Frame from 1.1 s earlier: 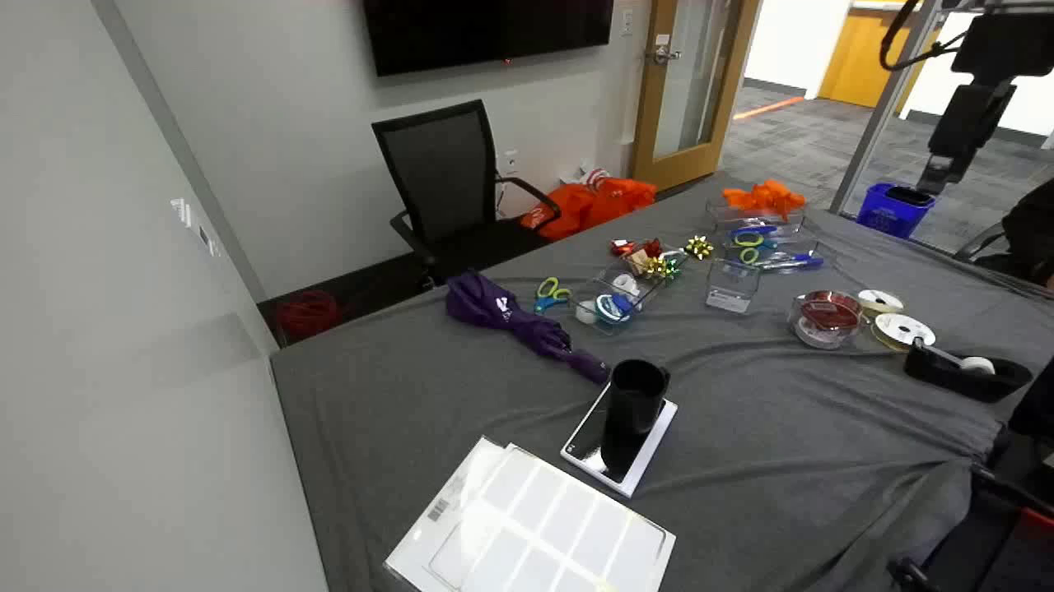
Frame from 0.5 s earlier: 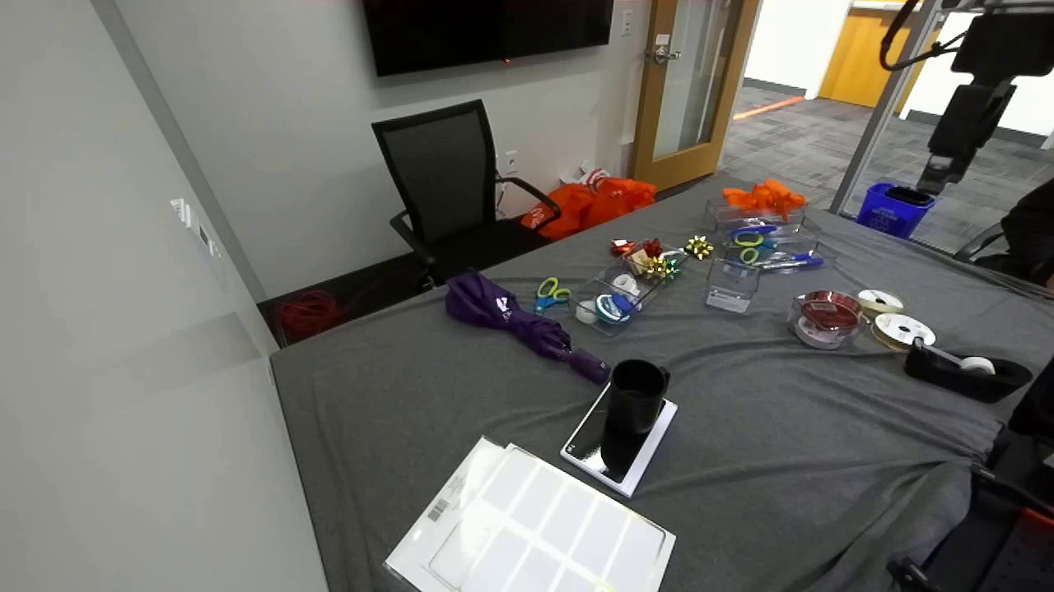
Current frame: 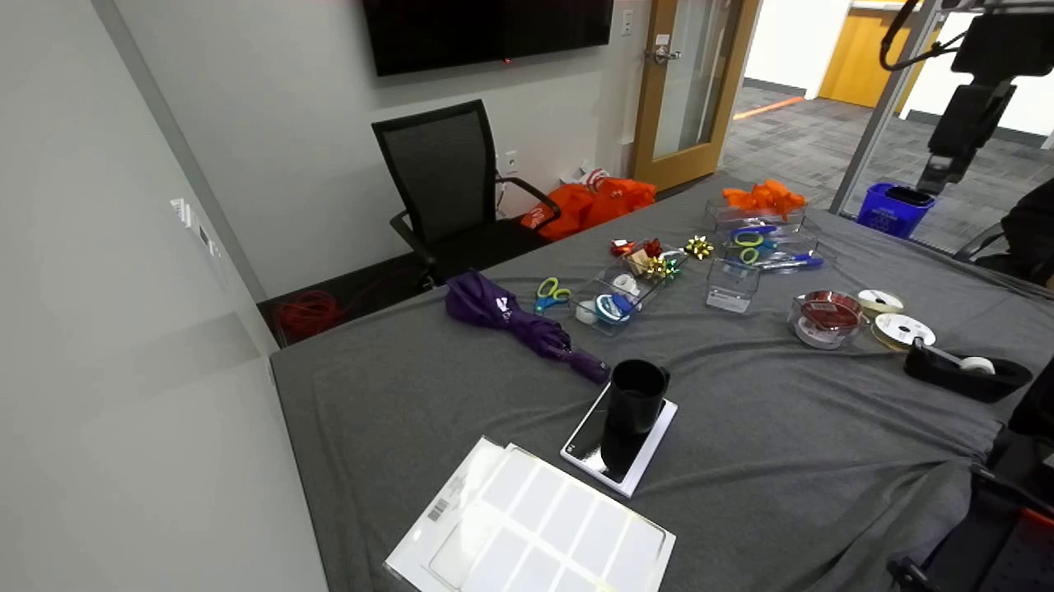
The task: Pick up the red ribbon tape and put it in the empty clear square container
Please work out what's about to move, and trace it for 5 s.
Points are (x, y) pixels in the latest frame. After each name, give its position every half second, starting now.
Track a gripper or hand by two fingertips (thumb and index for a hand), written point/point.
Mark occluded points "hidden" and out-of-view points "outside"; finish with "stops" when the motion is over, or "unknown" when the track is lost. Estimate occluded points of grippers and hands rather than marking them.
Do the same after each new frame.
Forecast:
gripper: (946, 177)/(929, 189) (946, 177)/(929, 189) (946, 177)/(928, 188) (941, 160)/(921, 183) (890, 195)/(881, 218) (881, 229)/(880, 252) (884, 236)/(887, 261) (859, 232)/(857, 257) (836, 259)/(831, 283) (835, 274)/(829, 298) (838, 289)/(832, 312)

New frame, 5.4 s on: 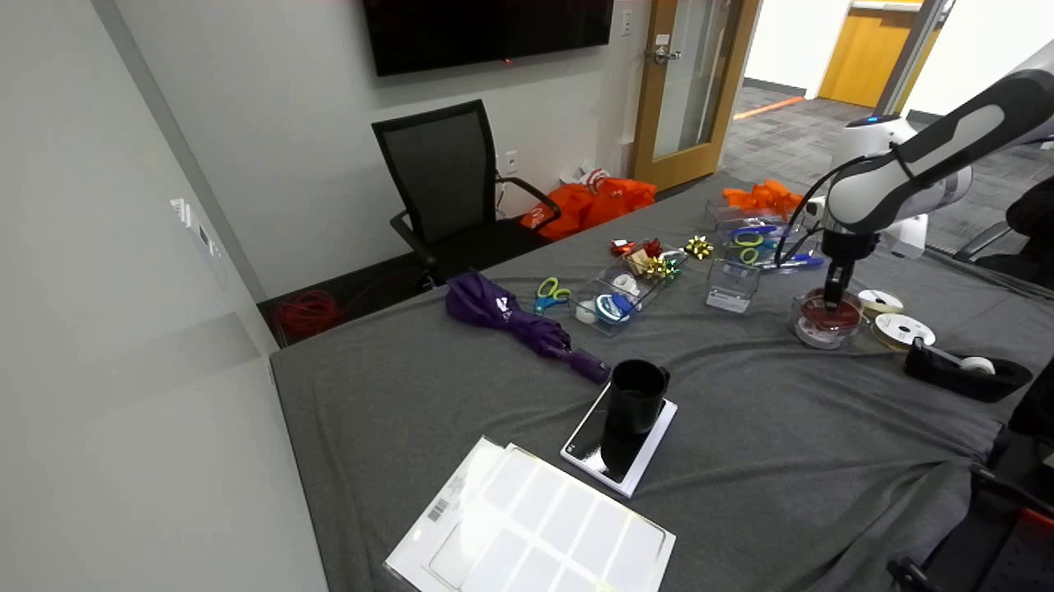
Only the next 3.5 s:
red ribbon spool: (830, 311) (818, 291) (805, 271) (786, 267) (762, 273) (738, 280) stops
human hand: outside outside (1001, 138)/(973, 137) (1001, 151)/(973, 150) (1000, 173)/(972, 173) (1000, 195)/(972, 196) outside outside
gripper: (835, 300)/(831, 313) (835, 301)/(833, 308) (826, 275)/(822, 282) (778, 232)/(769, 234) (754, 246)/(743, 246) (743, 263)/(728, 263) (757, 256)/(726, 259) (782, 247)/(753, 257)

